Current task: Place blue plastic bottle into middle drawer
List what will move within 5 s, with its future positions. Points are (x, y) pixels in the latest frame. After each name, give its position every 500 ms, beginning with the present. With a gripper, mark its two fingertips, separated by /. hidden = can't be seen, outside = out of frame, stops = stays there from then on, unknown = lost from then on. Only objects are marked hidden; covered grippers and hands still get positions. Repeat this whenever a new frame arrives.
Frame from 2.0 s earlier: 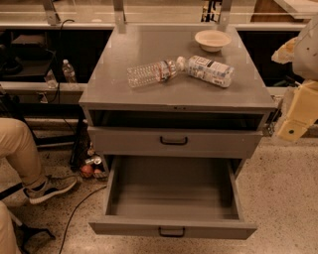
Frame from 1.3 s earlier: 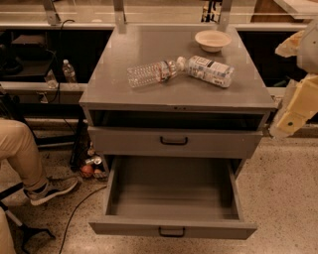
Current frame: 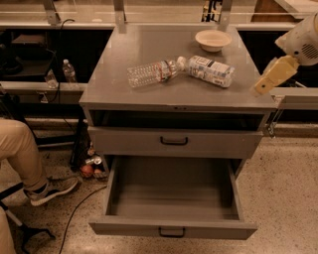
plastic bottle with blue-white label: (207, 70) (207, 70) (207, 70) (207, 70) (207, 70) (207, 70) (207, 70) (207, 70) (205, 70) (212, 62) (220, 54)
robot gripper: (253, 93)/(276, 42) (242, 91)/(268, 50) (239, 91)/(265, 50) (230, 90)/(254, 51) (222, 90)/(243, 53) (216, 90)/(234, 54) (211, 89)/(226, 53) (207, 87)/(221, 55) (208, 83)/(217, 65) (215, 76)/(224, 59) (222, 69)/(231, 52)

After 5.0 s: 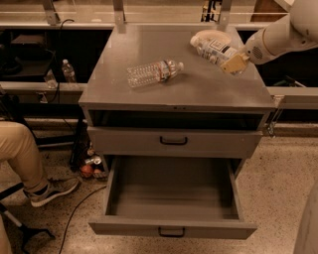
plastic bottle with blue-white label: (220, 54) (221, 52) (218, 60) (218, 65) (216, 75) (219, 94) (221, 117) (219, 133) (215, 144) (209, 159) (202, 171)
robot gripper: (222, 69)/(231, 52) (226, 69)/(235, 51) (225, 75)/(233, 55) (226, 80)/(233, 60) (226, 91)/(231, 70) (230, 110)/(234, 86) (234, 133)/(235, 107) (232, 147)/(233, 124) (227, 158)/(228, 135) (219, 172)/(222, 150) (213, 185)/(216, 164)

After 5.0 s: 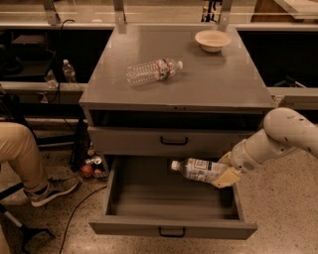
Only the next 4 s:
plastic bottle with blue-white label: (202, 171) (196, 175) (190, 178) (182, 182) (175, 187) (171, 187) (167, 188) (165, 189) (163, 193)
robot gripper: (213, 185)/(216, 164) (204, 189)/(209, 169) (198, 192)/(203, 172) (190, 196)/(196, 177) (182, 201)/(188, 184) (176, 201)/(183, 184) (172, 200)/(180, 185) (169, 202)/(177, 186) (168, 203)/(175, 186)

